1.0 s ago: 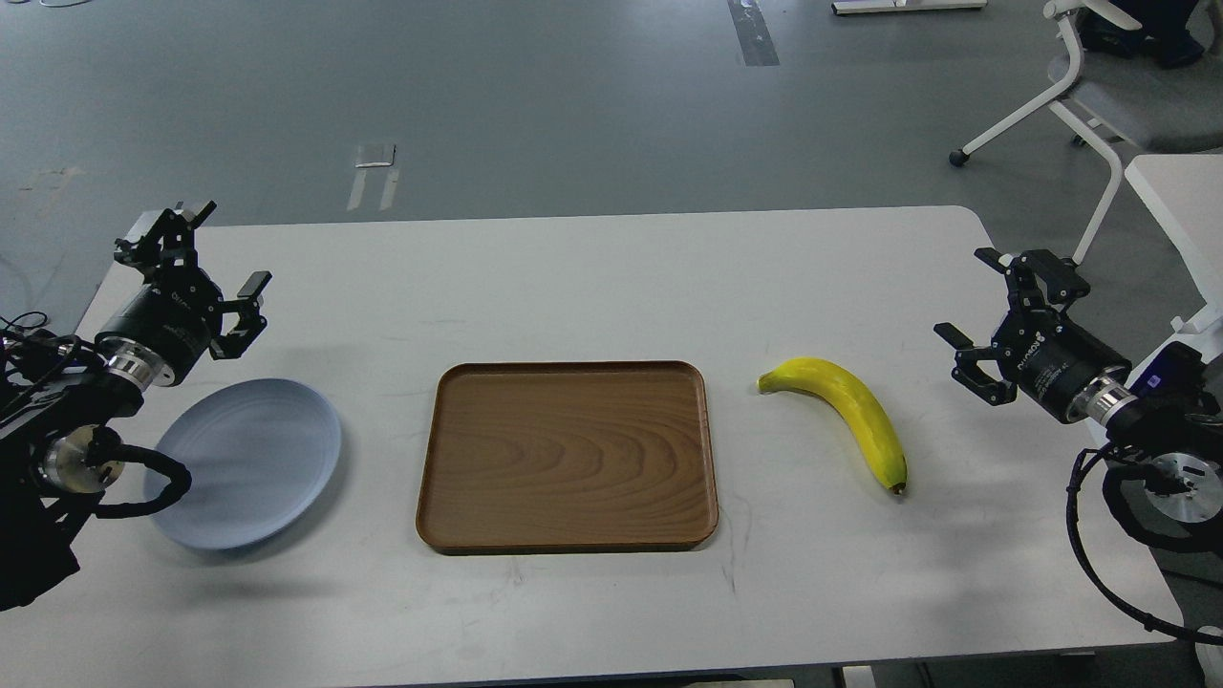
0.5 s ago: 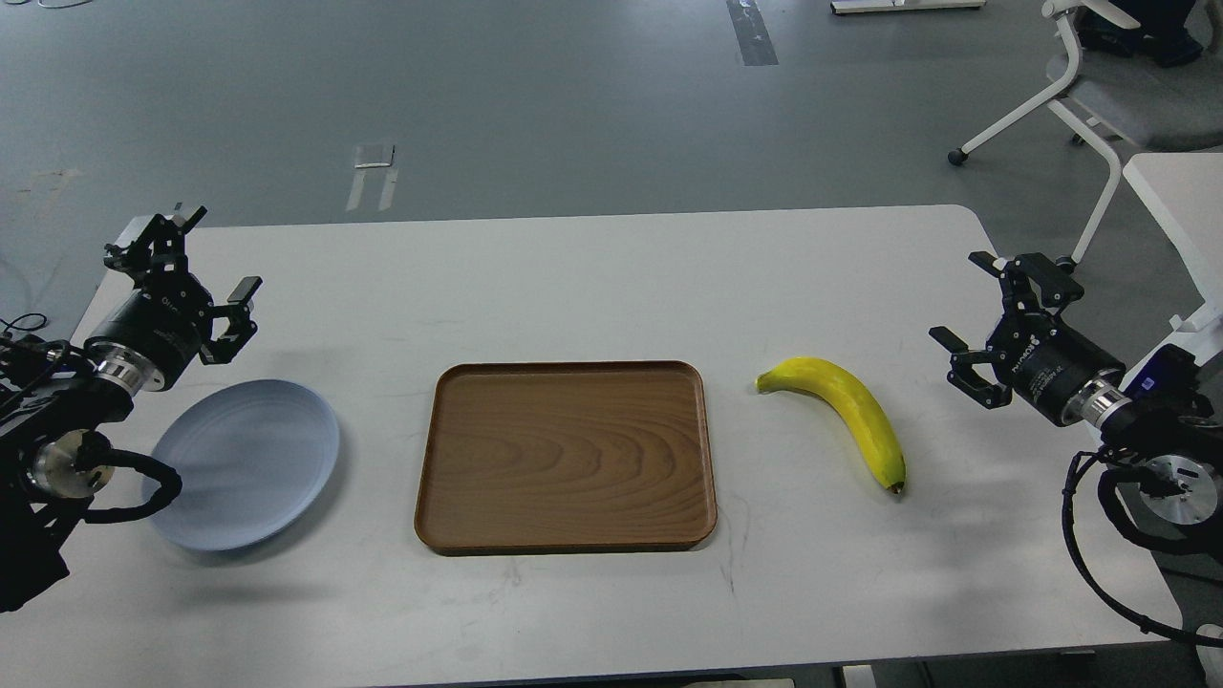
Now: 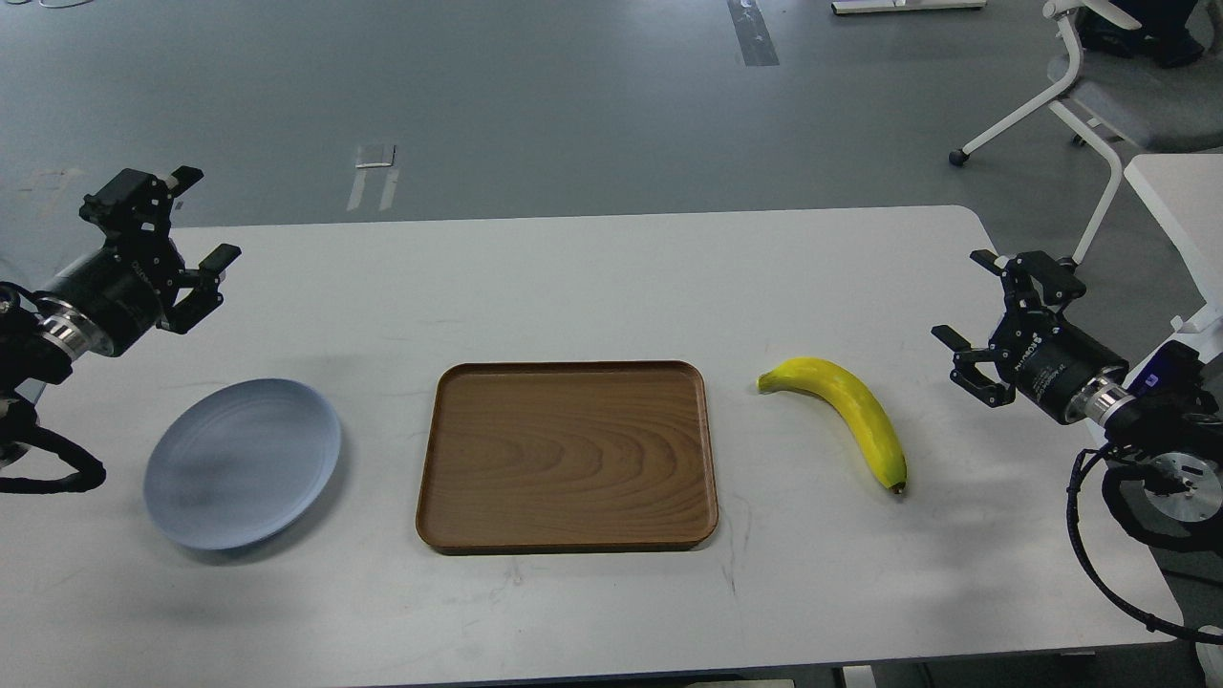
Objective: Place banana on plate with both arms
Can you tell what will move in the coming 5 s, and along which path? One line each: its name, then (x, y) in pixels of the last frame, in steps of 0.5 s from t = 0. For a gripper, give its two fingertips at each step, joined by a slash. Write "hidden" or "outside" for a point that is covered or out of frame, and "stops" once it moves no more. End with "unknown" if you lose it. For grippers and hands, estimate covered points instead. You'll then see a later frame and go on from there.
light blue plate: (243, 464) (243, 464) (243, 464) (243, 464) (240, 467) (245, 457) (296, 402) (474, 404) (601, 426) (596, 439) (605, 447)
robot's left gripper: (190, 175)/(227, 247) (348, 283)/(308, 302) (230, 375)/(162, 355) (177, 435)/(105, 426) (182, 473)/(129, 472) (154, 448)/(154, 448) (198, 394)/(198, 394) (403, 296)/(403, 296) (543, 365)/(543, 365) (539, 381)/(539, 381) (536, 328)/(517, 324)

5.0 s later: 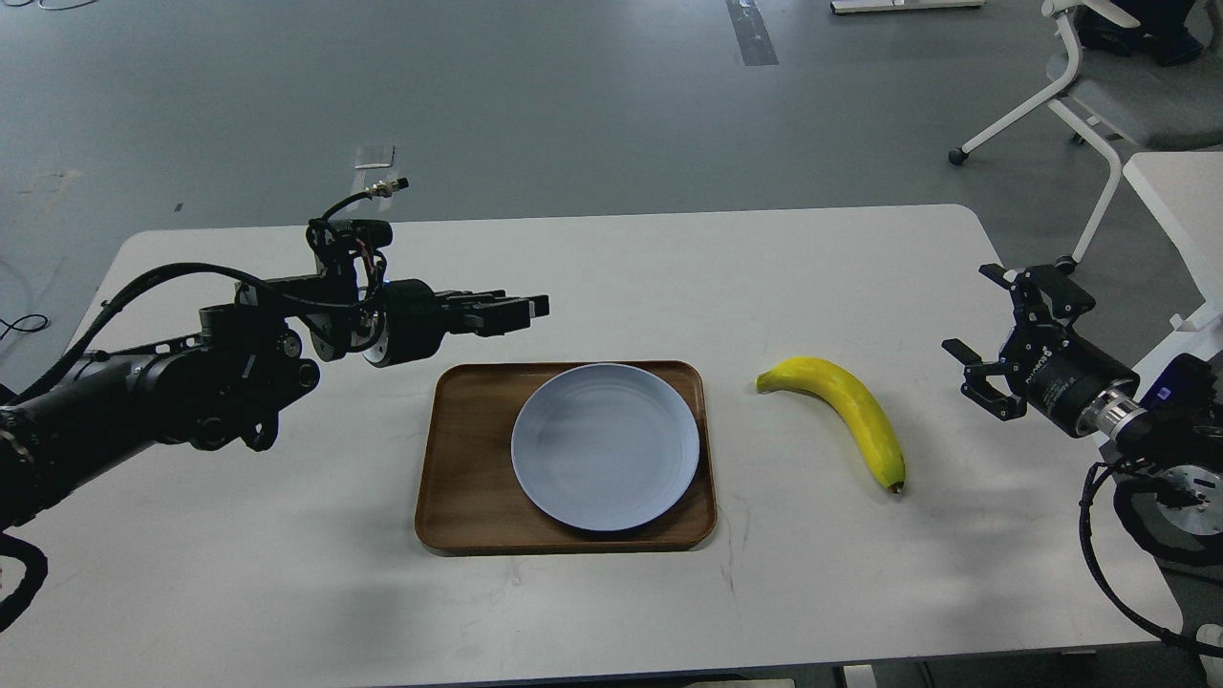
yellow banana: (845, 413) (845, 413) (845, 413) (845, 413) (845, 413) (815, 396) (766, 367) (661, 386) (626, 416) (601, 441) (600, 441)
robot's left gripper: (531, 309)/(507, 307) (375, 205)/(398, 275) (290, 239)/(340, 303) (291, 237)/(341, 301) (282, 234)/(333, 298) stops
robot's right gripper: (989, 271)/(950, 340) (987, 279)/(951, 348) (987, 258)/(975, 327) (875, 304)/(927, 318) (841, 420)/(897, 401) (829, 426)/(863, 411) (821, 383)/(855, 368) (660, 395)/(692, 376) (619, 429)/(652, 409) (612, 422)/(646, 406) (707, 251)/(750, 280)

